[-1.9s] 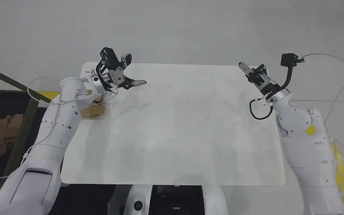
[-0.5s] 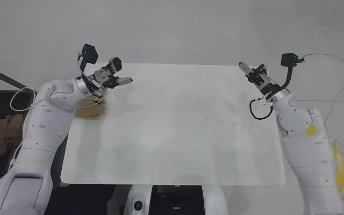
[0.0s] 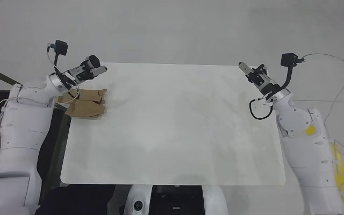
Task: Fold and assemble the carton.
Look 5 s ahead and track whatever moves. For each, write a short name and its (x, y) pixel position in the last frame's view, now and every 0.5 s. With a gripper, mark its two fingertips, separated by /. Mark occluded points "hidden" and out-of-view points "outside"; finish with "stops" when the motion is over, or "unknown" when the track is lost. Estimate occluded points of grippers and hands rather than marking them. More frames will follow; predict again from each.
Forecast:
robot's left gripper: (98, 60)/(106, 69) (94, 61)/(98, 66) (94, 61)/(98, 65) (73, 65)/(74, 62) (54, 67)/(55, 59) (34, 74)/(37, 60) (36, 85)/(49, 71) (51, 94)/(67, 84) (51, 98)/(68, 89) (60, 94)/(62, 93) (62, 96)/(64, 95)

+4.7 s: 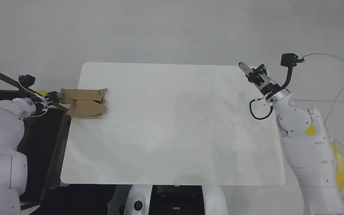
brown cardboard carton: (86, 102) (87, 94) (90, 84) (101, 69) (125, 63) (153, 72) (174, 82) (181, 85) (181, 85) (185, 86) (191, 88)
robot's left gripper: (60, 95)/(63, 94) (64, 95)/(64, 95) (62, 78)/(62, 78) (74, 59)/(74, 59) (105, 47)/(105, 47) (140, 53)/(140, 53) (164, 65)/(164, 65) (169, 66)/(169, 66) (169, 66)/(169, 66) (173, 70)/(173, 70) (178, 65)/(178, 65)
robot's right gripper: (239, 64)/(254, 66) (239, 64)/(254, 66) (239, 64)/(254, 66) (239, 64)/(254, 66) (239, 64)/(254, 66) (239, 64)/(254, 66) (239, 64)/(254, 66) (239, 64)/(254, 66) (239, 64)/(254, 66) (225, 79)/(239, 77) (213, 97)/(219, 91)

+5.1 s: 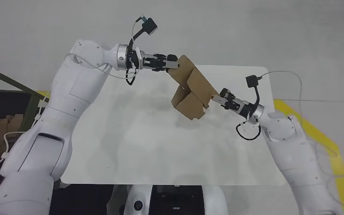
brown cardboard carton: (192, 88) (195, 84) (198, 81) (197, 81) (197, 84) (199, 81) (202, 68) (200, 60) (200, 59) (197, 55) (195, 51)
robot's left gripper: (180, 66)/(180, 66) (184, 59)/(184, 59) (182, 54)/(182, 54) (177, 52)/(177, 52) (176, 56)/(175, 55) (168, 52)/(164, 48) (162, 63)/(163, 66) (166, 65)/(168, 66) (168, 66)/(171, 66) (176, 71)/(178, 65) (180, 68)/(180, 57)
robot's right gripper: (213, 98)/(218, 92) (209, 103)/(207, 96) (211, 102)/(203, 96) (213, 97)/(208, 95) (211, 96)/(210, 96) (212, 94)/(211, 94) (214, 80)/(214, 80) (210, 72)/(210, 72) (210, 71)/(210, 71) (203, 63)/(203, 63) (201, 63)/(201, 63)

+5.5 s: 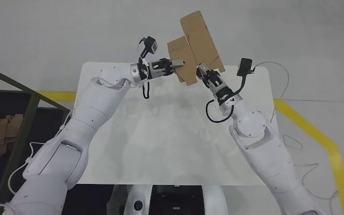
brown cardboard carton: (195, 49) (188, 52) (182, 73) (184, 98) (187, 104) (187, 106) (188, 108) (190, 106) (194, 90) (196, 79) (198, 73)
robot's left gripper: (185, 63)/(185, 62) (177, 57)/(177, 57) (169, 80)/(169, 80) (174, 105)/(174, 105) (174, 106)/(174, 105) (175, 109)/(175, 109) (176, 112)/(176, 112) (176, 110)/(177, 109) (168, 95)/(171, 82) (173, 85)/(171, 68) (176, 79)/(173, 61)
robot's right gripper: (200, 63)/(200, 64) (210, 57)/(209, 71) (213, 77)/(212, 88) (207, 97)/(206, 102) (207, 97)/(205, 102) (205, 102)/(204, 103) (200, 104)/(199, 104) (200, 102)/(200, 102) (207, 86)/(207, 86) (208, 76)/(208, 76) (208, 74)/(208, 74)

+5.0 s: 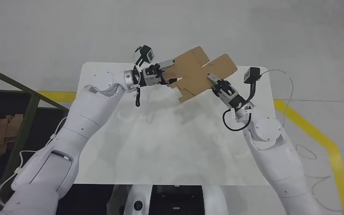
brown cardboard carton: (198, 73) (198, 73) (197, 72) (193, 77) (188, 94) (188, 101) (188, 101) (188, 101) stops
robot's left gripper: (176, 79)/(173, 61) (180, 75)/(179, 64) (179, 69)/(179, 69) (177, 71)/(177, 71) (172, 85)/(172, 85) (174, 93)/(174, 93) (175, 93)/(175, 93) (174, 92)/(174, 92) (174, 92)/(174, 92) (173, 92)/(173, 91) (164, 93)/(164, 85)
robot's right gripper: (208, 74)/(208, 74) (209, 74)/(209, 74) (207, 74)/(207, 74) (212, 74)/(209, 82) (225, 95)/(217, 101) (220, 108)/(208, 110) (214, 109)/(201, 111) (210, 110)/(200, 112) (201, 110)/(200, 110) stops

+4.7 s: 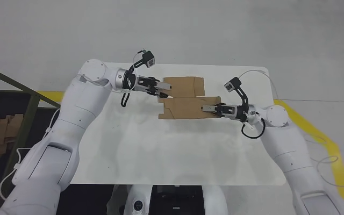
robot's left gripper: (170, 93)/(171, 87) (163, 94)/(163, 85) (163, 91)/(162, 82) (165, 90)/(166, 81) (166, 89)/(168, 80) (169, 90)/(171, 87) (167, 90)/(170, 87) stops

